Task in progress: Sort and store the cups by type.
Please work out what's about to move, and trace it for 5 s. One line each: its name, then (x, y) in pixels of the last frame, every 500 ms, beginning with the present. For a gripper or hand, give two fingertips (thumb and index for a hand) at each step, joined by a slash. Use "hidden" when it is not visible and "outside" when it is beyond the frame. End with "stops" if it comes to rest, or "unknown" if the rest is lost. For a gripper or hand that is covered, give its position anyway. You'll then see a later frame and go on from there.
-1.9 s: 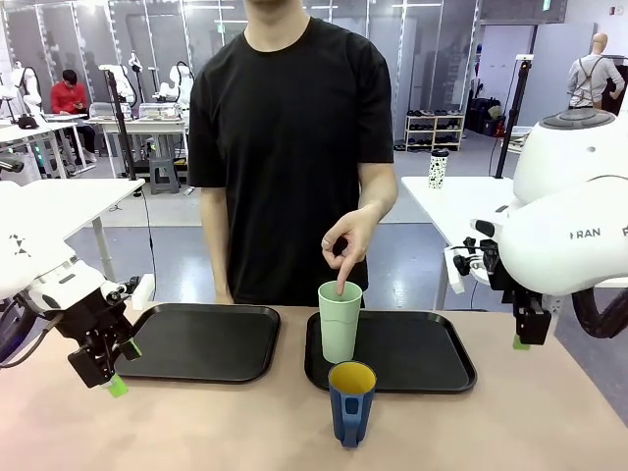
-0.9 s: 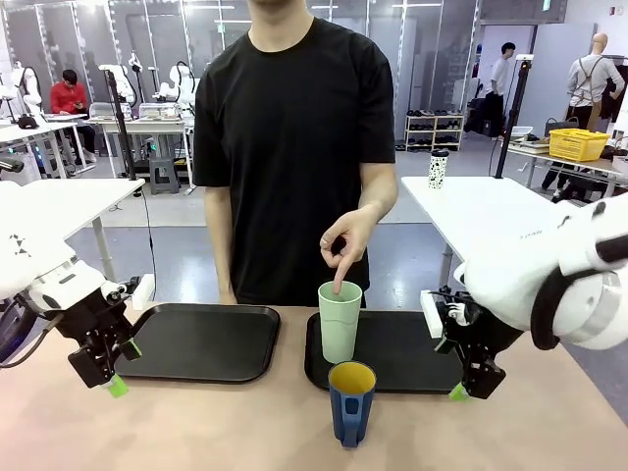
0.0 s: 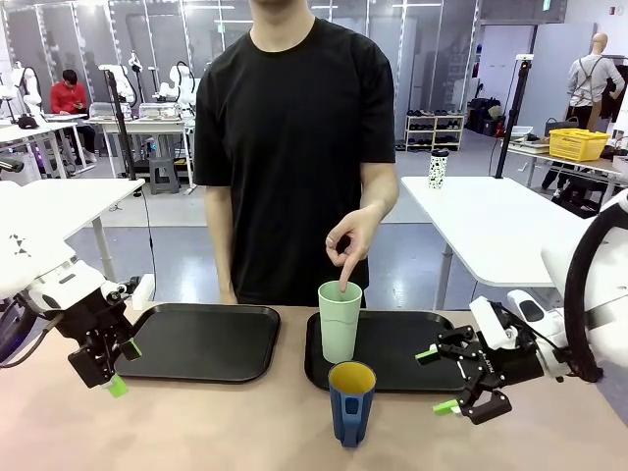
blue mug with yellow interior: (351, 402) (351, 402) (351, 402) (351, 402) (351, 402) (351, 402) (351, 402) (349, 400) (346, 398) (341, 394) (342, 394)
robot's right gripper: (417, 363)/(432, 409) (410, 357)/(421, 400) (407, 356)/(419, 398) (391, 362)/(407, 400) (378, 365)/(394, 403) (364, 375)/(379, 413) (350, 377)/(364, 416) (337, 381)/(349, 419) (330, 385)/(341, 423) (327, 387)/(333, 414) (329, 384)/(335, 414)

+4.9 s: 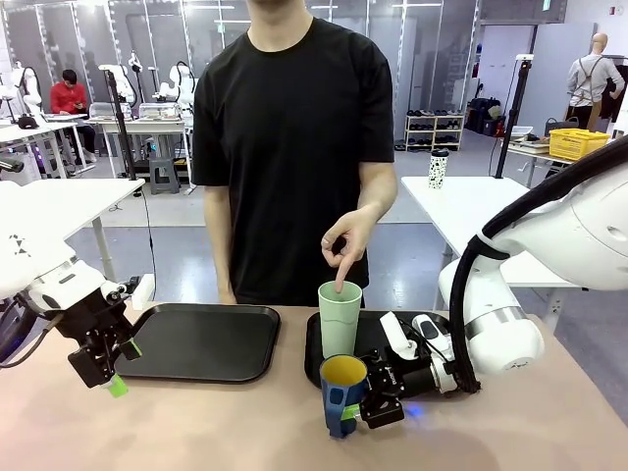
blue mug with yellow interior: (343, 394) (339, 393) (313, 370) (294, 352) (294, 359) (257, 361) (229, 350) (216, 341) (207, 333) stops
hand on the right: (333, 265)/(338, 290) (335, 249)/(341, 263) (355, 273)/(360, 289) (371, 293)/(375, 310) (371, 293)/(375, 311) outside outside outside (371, 300)/(374, 318) stops
robot's right gripper: (329, 384)/(335, 414) (324, 384)/(331, 414) (295, 363)/(300, 395) (282, 341)/(282, 372) (283, 347)/(284, 378) (251, 355)/(248, 386) (227, 340)/(218, 368) (212, 332)/(201, 358) (209, 325)/(195, 349) (213, 319)/(198, 341) (215, 323)/(199, 343)

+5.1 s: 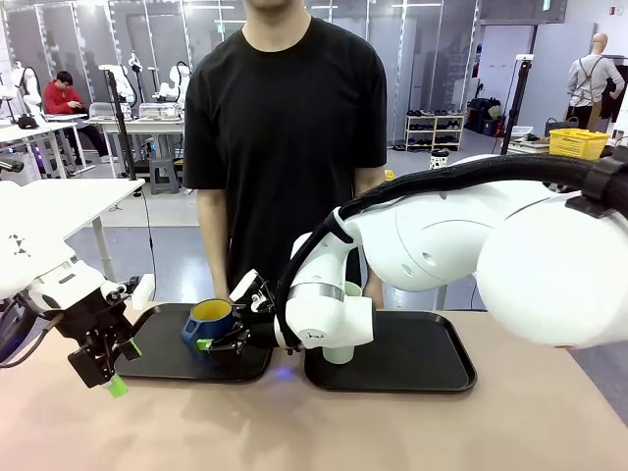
robot's right gripper: (215, 324)/(199, 344) (216, 328)/(199, 348) (219, 326)/(199, 349) (221, 326)/(199, 350) (222, 328)/(199, 352) (227, 333)/(203, 355) (234, 339)/(207, 361) (248, 345)/(219, 367) (262, 347)/(232, 370) (266, 373)/(236, 402) (274, 382)/(244, 414)

